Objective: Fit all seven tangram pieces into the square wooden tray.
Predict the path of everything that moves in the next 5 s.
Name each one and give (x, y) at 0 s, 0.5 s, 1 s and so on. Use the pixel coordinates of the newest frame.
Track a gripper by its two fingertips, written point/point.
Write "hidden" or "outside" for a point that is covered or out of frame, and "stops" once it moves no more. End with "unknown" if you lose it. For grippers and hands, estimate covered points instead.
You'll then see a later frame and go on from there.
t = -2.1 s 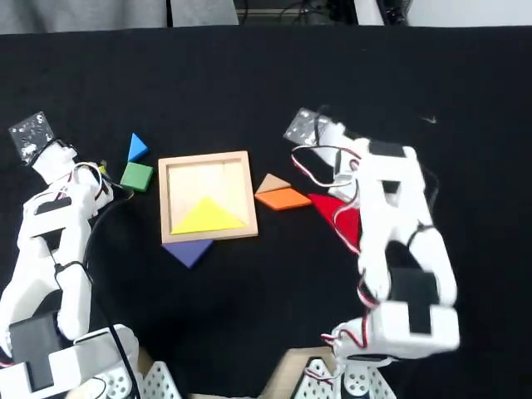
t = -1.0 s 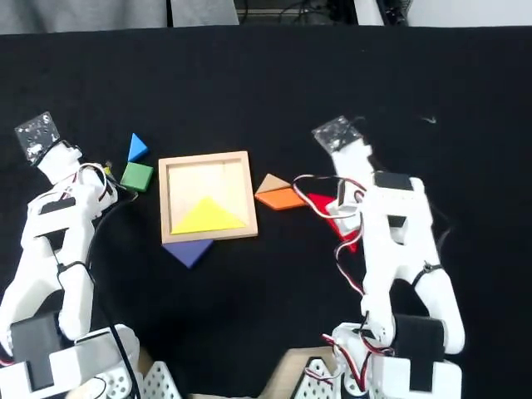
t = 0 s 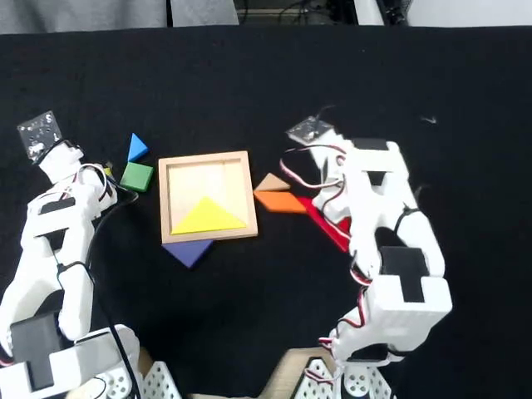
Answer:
red large triangle: (330, 219) (326, 229) (326, 229) (325, 230) (325, 230) (324, 230) (323, 230) (313, 215) (252, 183) (200, 172) (182, 175)
orange parallelogram: (280, 202) (277, 207) (276, 208) stops
left gripper: (106, 171)/(111, 167) (106, 171)/(111, 167) (106, 171)/(111, 167) (106, 171)/(111, 167) (106, 171)/(111, 167) (106, 171)/(111, 167) (106, 171)/(111, 167) (107, 173)/(111, 169) (94, 189)/(98, 185) (78, 196)/(82, 192) (74, 195)/(78, 191)
right gripper: (335, 206)/(342, 200) (327, 218)/(341, 206) (324, 224)/(339, 211) (320, 229)/(336, 216) (317, 235)/(334, 220) (321, 230)/(332, 220) (319, 225)/(327, 220) (307, 212)/(316, 208) (247, 183)/(256, 180) (195, 173)/(205, 171) (177, 174)/(187, 173)

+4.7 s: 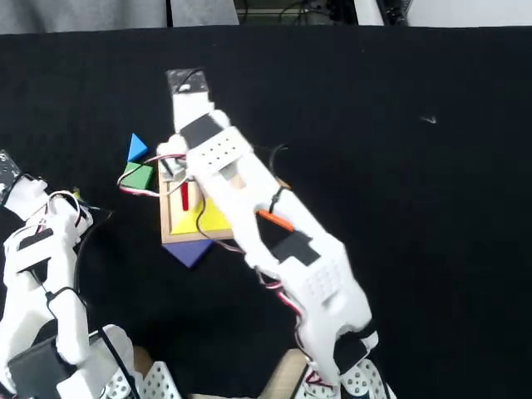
red large triangle: (185, 172) (180, 177) (176, 181) (177, 186) (183, 190) (183, 192) (177, 205) stops
right gripper: (180, 172)/(190, 171) (176, 175)/(185, 174) (171, 178)/(181, 177) (172, 176)/(185, 174) (178, 171)/(194, 169) (194, 171)/(205, 166) (175, 181)/(185, 175) (234, 150)/(244, 145) (272, 180)/(280, 173) (277, 217)/(285, 207) (273, 223)/(280, 210)

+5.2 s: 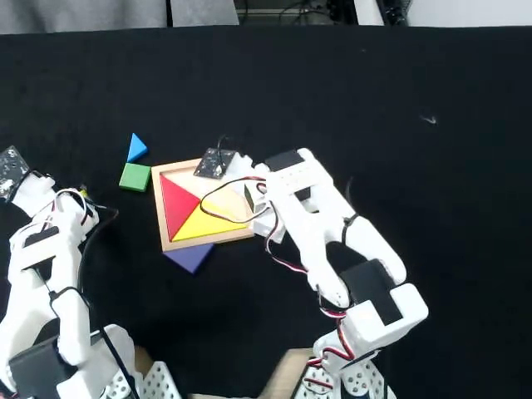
orange parallelogram: hidden hidden (269, 205) (269, 204) hidden hidden (298, 211) (327, 224) stops
right gripper: (272, 223)/(279, 209) (268, 215)/(275, 200) (280, 215)/(286, 201) (286, 211)/(291, 197) (278, 205)/(283, 193) (273, 201)/(277, 191) (302, 206)/(307, 197) (327, 217)/(336, 210) (324, 221)/(335, 213) (319, 224)/(333, 214) (319, 225)/(334, 214)

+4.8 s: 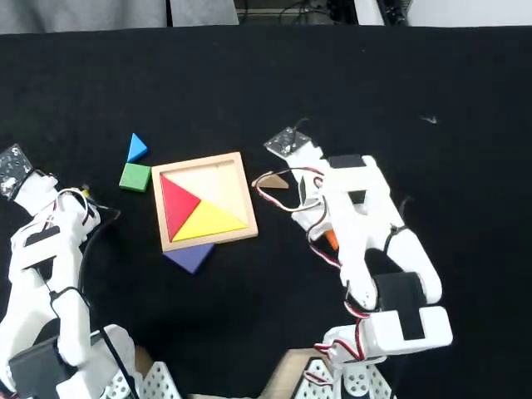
orange parallelogram: (324, 228) (327, 221) (331, 218) (334, 216) (334, 216) (332, 217) (312, 216) (281, 213) (234, 200) stops
right gripper: (317, 226)/(332, 214) (323, 224)/(337, 212) (328, 221)/(341, 209) (331, 217)/(344, 206) (330, 217)/(343, 206) (329, 220)/(338, 211) (310, 219)/(317, 212) (278, 217)/(286, 210) (230, 201)/(238, 195) (230, 195)/(239, 192) (228, 196)/(237, 193)

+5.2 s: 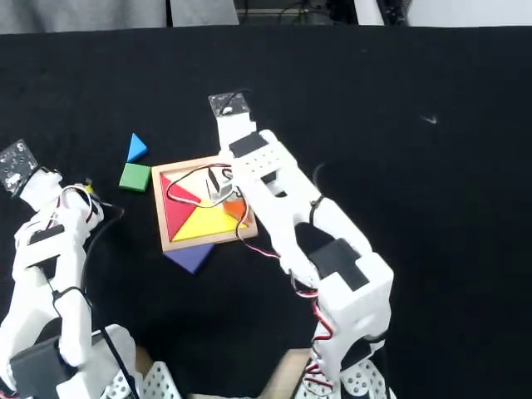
right gripper: (227, 196)/(236, 193) (227, 196)/(236, 193) (227, 196)/(236, 193) (225, 197)/(239, 193) (225, 195)/(239, 190) (242, 190)/(255, 182) (258, 184)/(271, 174) (270, 180)/(283, 169) (268, 184)/(279, 173) (253, 187)/(263, 179) (222, 190)/(230, 185)

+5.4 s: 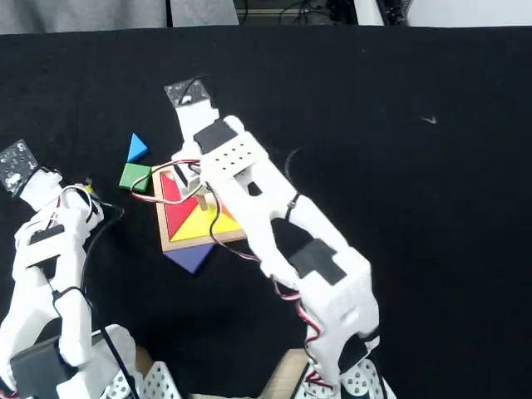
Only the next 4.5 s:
tan small triangle: (200, 193) (208, 188) (211, 190) (216, 190) (214, 191) (211, 194) hidden hidden (212, 197) (212, 197)
right gripper: (196, 192)/(205, 190) (204, 187)/(212, 185) (207, 190)/(215, 187) (211, 187)/(220, 185) (209, 188)/(217, 185) (205, 191)/(215, 186) (193, 194)/(205, 189) (187, 192)/(199, 186) (189, 184)/(200, 178) (188, 179)/(199, 173)

